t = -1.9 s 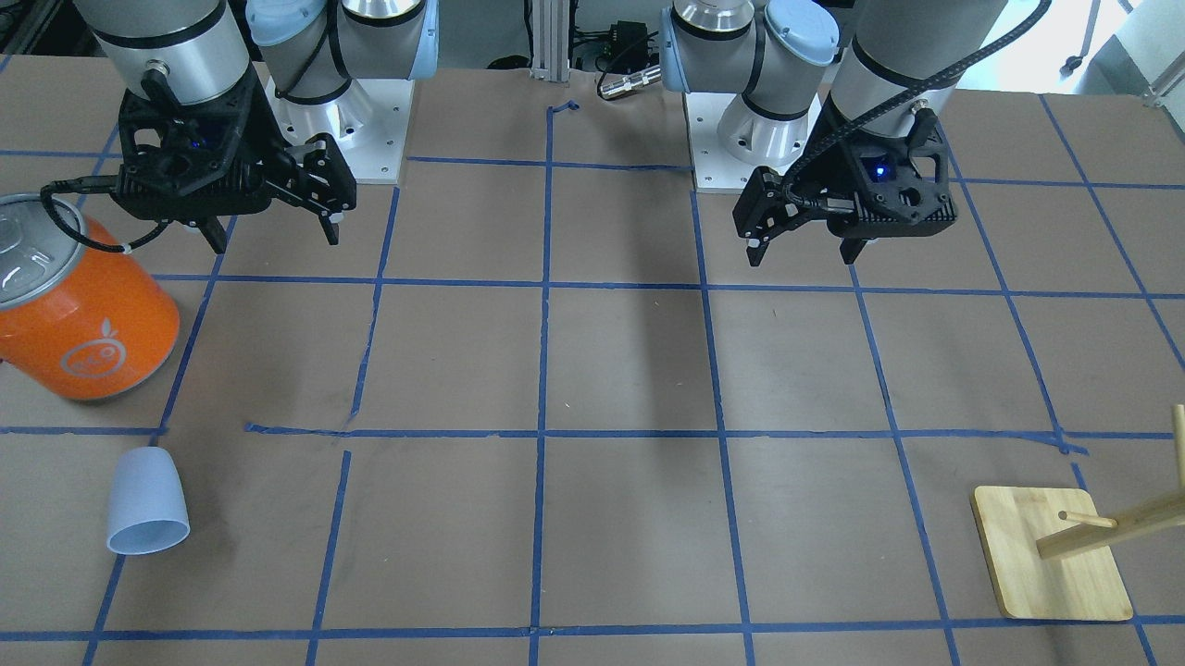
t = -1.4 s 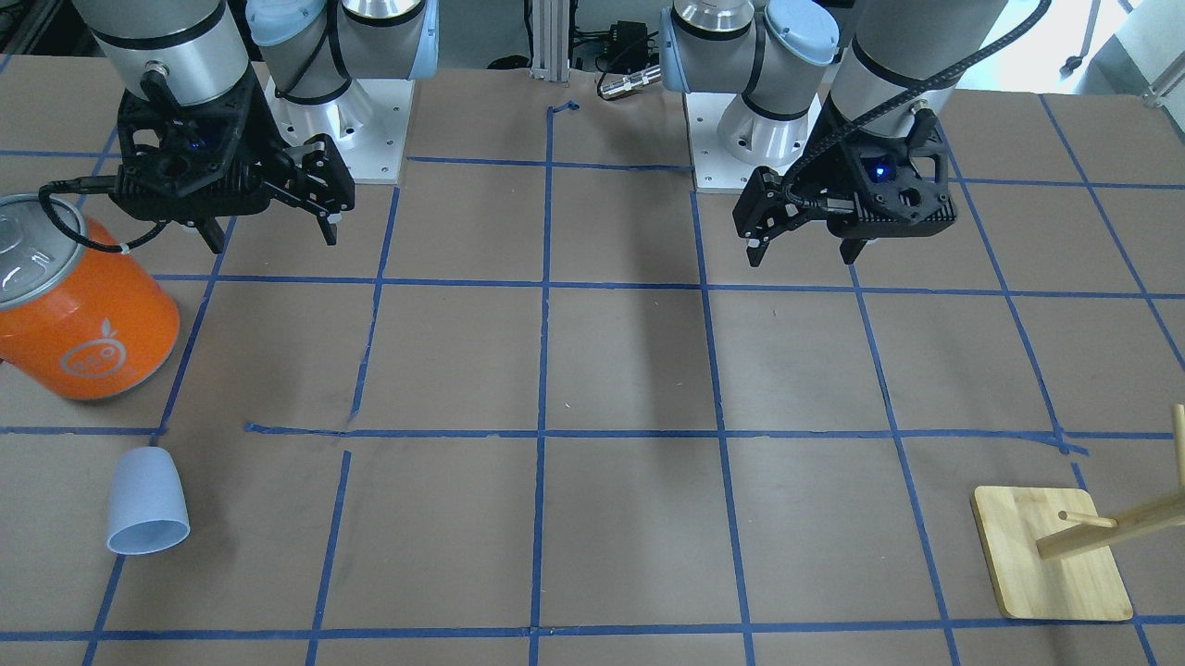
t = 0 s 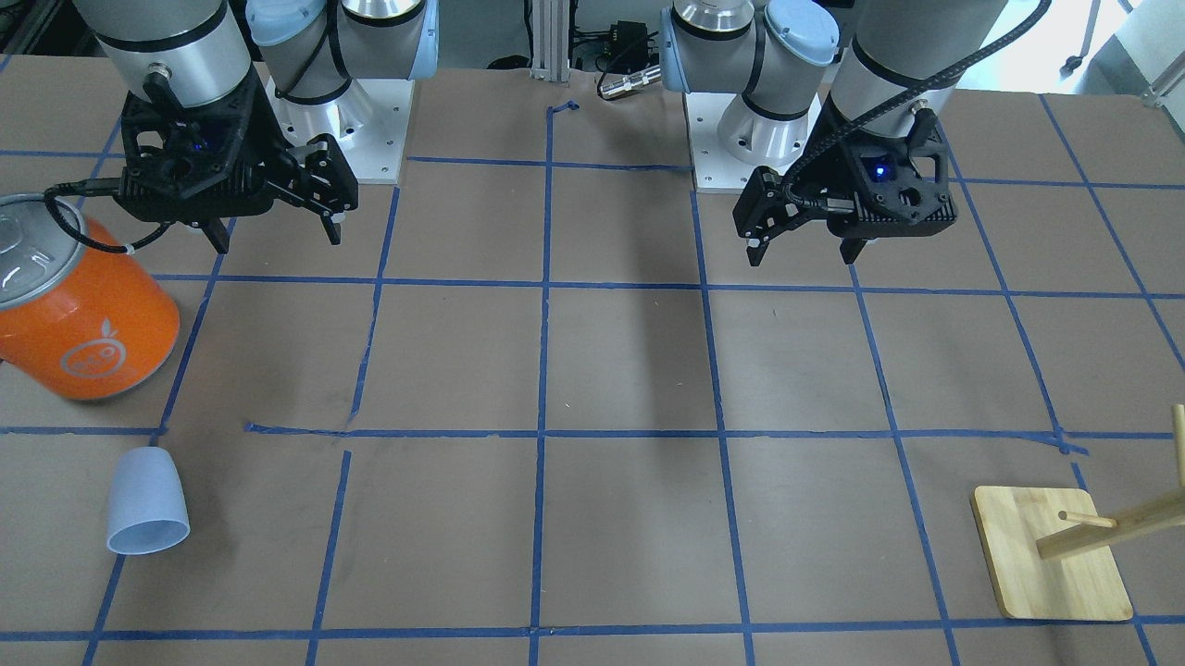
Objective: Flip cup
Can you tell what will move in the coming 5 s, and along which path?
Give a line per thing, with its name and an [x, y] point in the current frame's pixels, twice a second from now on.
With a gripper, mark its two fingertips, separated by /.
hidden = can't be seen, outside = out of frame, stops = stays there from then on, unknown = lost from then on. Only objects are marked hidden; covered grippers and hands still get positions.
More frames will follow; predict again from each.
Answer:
light blue cup: [148, 501] [148, 501] [148, 501] [148, 501] [148, 501] [148, 502] [145, 504] [144, 508] [155, 518] [312, 504] [423, 484]
robot's right gripper: [332, 237]/[231, 245] [327, 256]/[227, 265] [250, 362]/[151, 372] [200, 445]/[110, 464] [193, 460]/[110, 484] [177, 468]/[95, 493] [183, 496]/[103, 518] [167, 513]/[128, 524] [193, 523]/[168, 531] [332, 507]/[314, 517] [430, 469]/[419, 482]

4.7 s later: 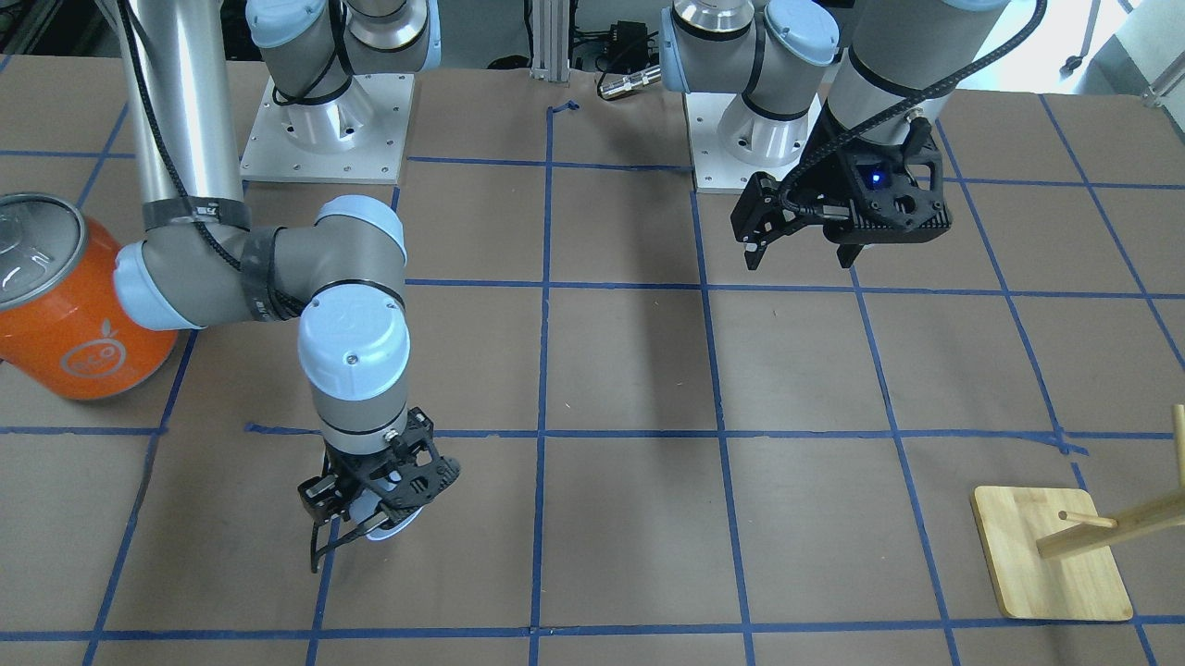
light blue cup: [380, 498] [445, 477] [511, 456] [576, 435] [589, 433] [593, 432] stops
robot's left gripper: [837, 262]/[753, 265] [837, 262]/[753, 265] [837, 262]/[753, 265] [838, 261]/[753, 265] [837, 262]/[753, 265] [837, 262]/[753, 265] [837, 262]/[752, 265] [836, 266]/[752, 270] [828, 317]/[748, 321] [795, 379]/[721, 381] [761, 448]/[697, 446]
robot's right gripper: [370, 494]/[354, 505] [459, 458]/[451, 471] [503, 445]/[501, 458] [579, 434]/[580, 447] [593, 433]/[594, 445] [592, 417]/[595, 452] [591, 400]/[595, 462] [537, 377]/[516, 446] [410, 331]/[345, 395] [336, 288]/[242, 336] [292, 264]/[182, 288]

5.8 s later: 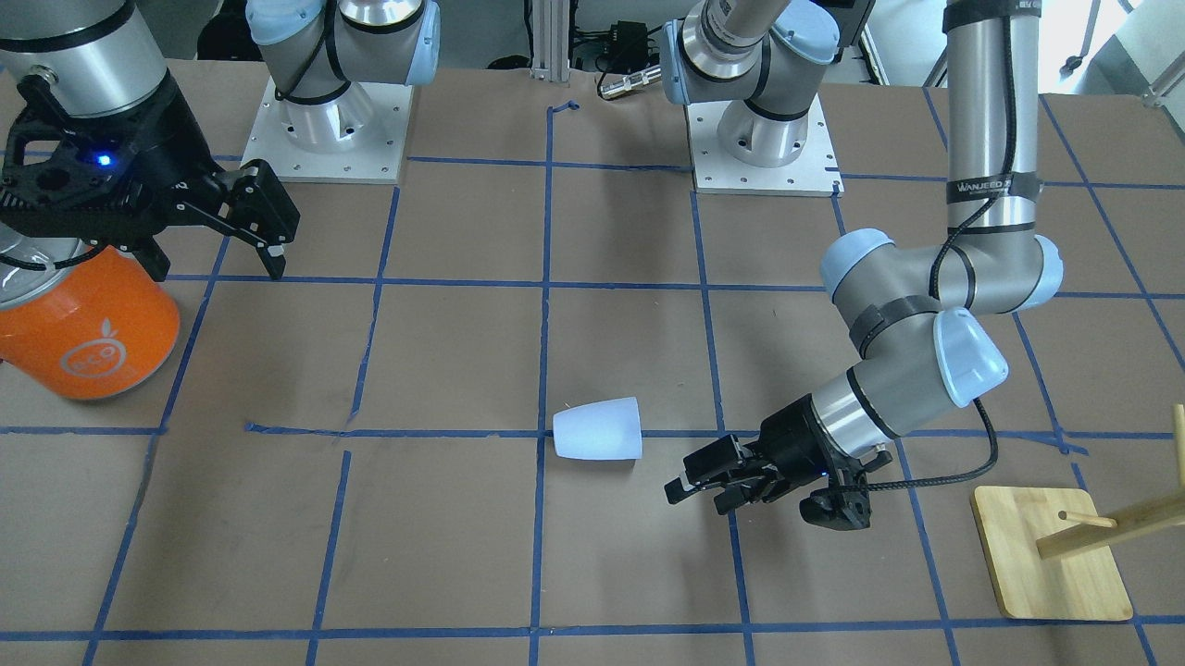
light blue cup: [598, 429] [598, 429] [598, 430] [598, 431] [600, 433] [630, 438] [708, 446] [780, 470] [844, 516] [849, 520] [841, 514]
robot's left gripper: [719, 508]/[672, 498] [678, 466]/[640, 459] [651, 435]/[616, 426] [626, 423]/[600, 416] [615, 425]/[605, 422] [629, 431]/[623, 429] [671, 440]/[668, 440] [782, 460]/[778, 461] [849, 519]/[845, 520] [829, 529]/[825, 530] [820, 519]/[816, 520]

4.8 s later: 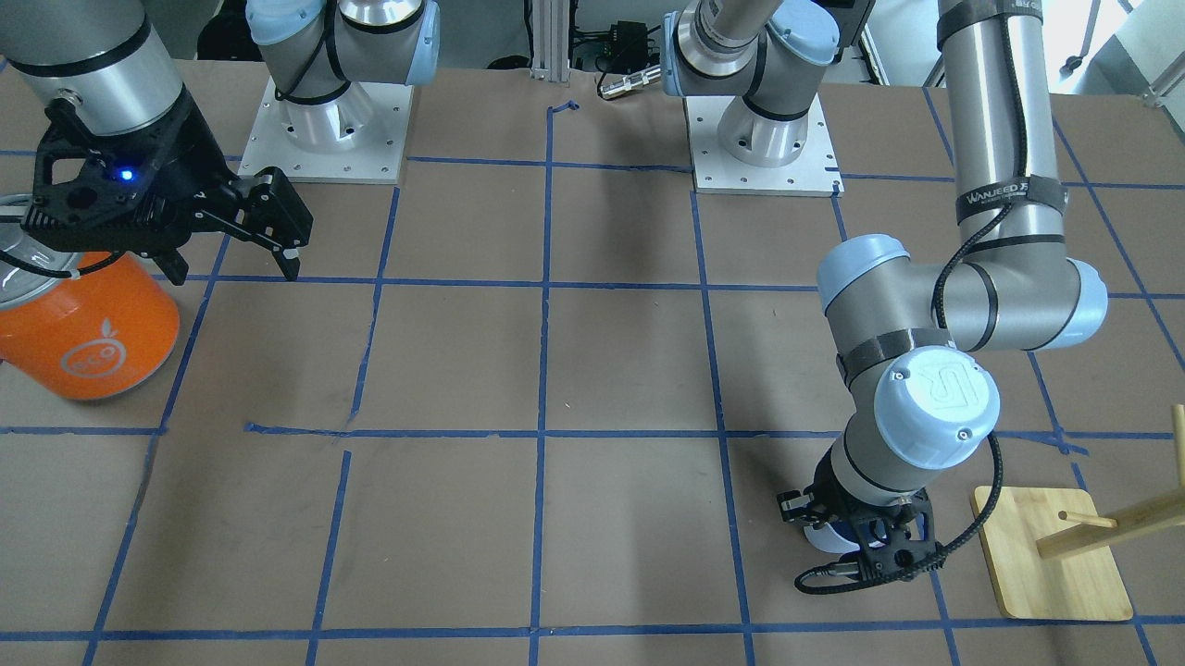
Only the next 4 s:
robot's left gripper: [823, 521]/[819, 522] [824, 515]/[804, 518] [871, 469]/[794, 483] [868, 343]/[782, 354] [805, 229]/[722, 238] [798, 239]/[714, 246] [830, 257]/[741, 264] [826, 260]/[736, 267] [820, 259]/[730, 265]

